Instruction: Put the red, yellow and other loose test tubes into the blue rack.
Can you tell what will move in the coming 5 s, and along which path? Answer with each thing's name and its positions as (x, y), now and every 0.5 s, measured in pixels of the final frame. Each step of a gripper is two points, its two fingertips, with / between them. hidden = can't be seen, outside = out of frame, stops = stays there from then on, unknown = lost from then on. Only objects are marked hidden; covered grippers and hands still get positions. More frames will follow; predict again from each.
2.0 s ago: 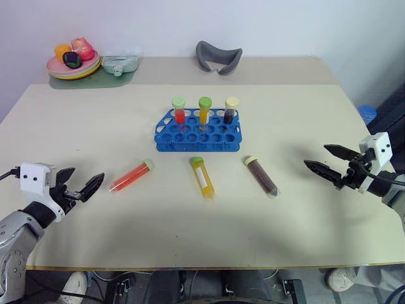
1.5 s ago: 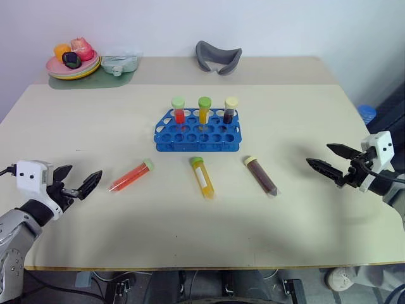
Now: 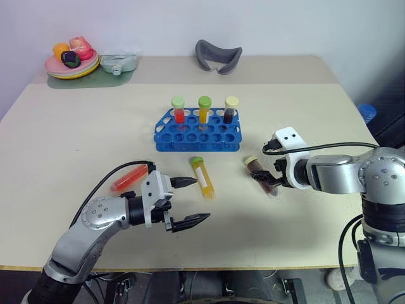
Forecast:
dark brown test tube with cream cap: (261, 177) (261, 177) (260, 176) (260, 175) (260, 174) (233, 137) (223, 106) (228, 113) (230, 116) (231, 119) (231, 125)
left gripper: (198, 181)/(211, 214) (200, 183)/(212, 216) (200, 184)/(211, 217) (199, 184)/(211, 216) (199, 183)/(211, 215) (179, 165)/(197, 192) (177, 155)/(197, 179) (178, 150)/(199, 172) (176, 149)/(197, 171) (173, 149)/(194, 170) (173, 148)/(194, 170)
right gripper: (251, 174)/(268, 148) (245, 180)/(266, 159) (245, 179)/(264, 162) (250, 176)/(264, 164) (253, 173)/(263, 165) (225, 136)/(238, 128) (214, 102)/(231, 98) (219, 108)/(236, 105) (221, 111)/(237, 108) (223, 114)/(239, 111) (222, 122)/(238, 120)

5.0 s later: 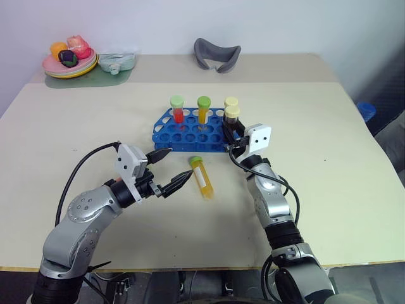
yellow test tube with green cap: (202, 177) (203, 177) (203, 177) (202, 178) (199, 178) (200, 178) (203, 177) (207, 175) (194, 165) (189, 114) (195, 112)
left gripper: (173, 148)/(194, 170) (164, 149)/(185, 170) (140, 155)/(161, 175) (133, 159)/(152, 180) (138, 166)/(157, 188) (143, 166)/(161, 188) (146, 167)/(164, 189) (145, 168)/(163, 190) (146, 165)/(165, 187) (145, 161)/(165, 181) (147, 151)/(168, 170)
right gripper: (222, 122)/(238, 120) (230, 110)/(259, 98) (206, 147)/(232, 125) (192, 168)/(208, 142) (185, 173)/(204, 155) (187, 173)/(206, 158) (191, 171)/(207, 161) (197, 170)/(208, 162) (181, 161)/(193, 153) (176, 106)/(193, 98) (184, 101)/(200, 96)

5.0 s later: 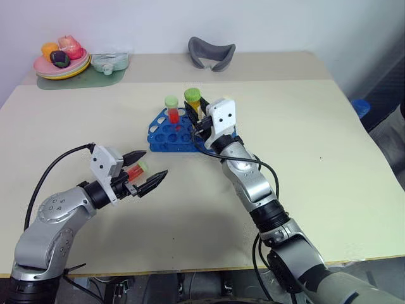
dark brown test tube with cream cap: hidden hidden (227, 131) (227, 131) hidden hidden hidden (228, 130) hidden (233, 131) (236, 131)
yellow test tube with green cap: (195, 112) (193, 114) (189, 117) (181, 118) (188, 119) (196, 119) (198, 122) (199, 131) (201, 131) (204, 131) (206, 131)
left gripper: (147, 151)/(168, 170) (146, 154)/(167, 173) (143, 156)/(165, 175) (142, 160)/(163, 179) (141, 160)/(162, 179) (141, 160)/(162, 179) (141, 160)/(162, 179) (140, 160)/(161, 179) (129, 146)/(152, 164) (119, 143)/(142, 161) (125, 159)/(141, 179)
right gripper: (184, 101)/(200, 96) (182, 102)/(198, 99) (177, 107)/(194, 103) (168, 108)/(187, 104) (177, 109)/(194, 105) (186, 110)/(202, 107) (189, 113)/(204, 109) (179, 117)/(207, 105) (162, 96)/(194, 72) (211, 163)/(226, 128) (231, 200)/(238, 165)

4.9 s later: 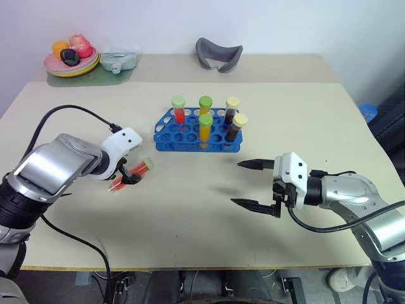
red test tube with light green cap: (132, 175) (136, 172) (137, 172) (136, 172) (121, 161) (137, 85) (159, 102) (181, 119) (184, 119) stops
left gripper: (125, 158)/(141, 179) (127, 160)/(143, 180) (135, 160)/(150, 180) (136, 163)/(147, 175) (119, 153)/(129, 162) (126, 82)/(148, 82) (150, 98)/(169, 98) (175, 113)/(190, 115) (178, 111)/(193, 112) (179, 112)/(194, 113) (178, 114)/(193, 115)
right gripper: (230, 199)/(237, 164) (234, 201)/(242, 169) (230, 201)/(239, 169) (228, 201)/(237, 168) (228, 200)/(237, 168) (222, 190)/(231, 159) (227, 176)/(240, 149) (232, 162)/(250, 140) stops

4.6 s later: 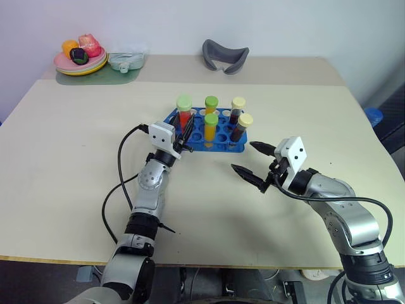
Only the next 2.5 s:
red test tube with light green cap: (185, 120) (184, 122) (183, 124) (182, 125) (183, 130) (184, 130)
left gripper: (179, 112)/(194, 113) (178, 114)/(193, 116) (176, 116)/(192, 118) (175, 118)/(191, 120) (170, 112)/(197, 123) (119, 132)/(145, 143)
right gripper: (230, 164)/(249, 143) (230, 164)/(249, 143) (230, 165)/(249, 143) (230, 165)/(249, 143) (231, 166)/(249, 144) (263, 170)/(282, 149)

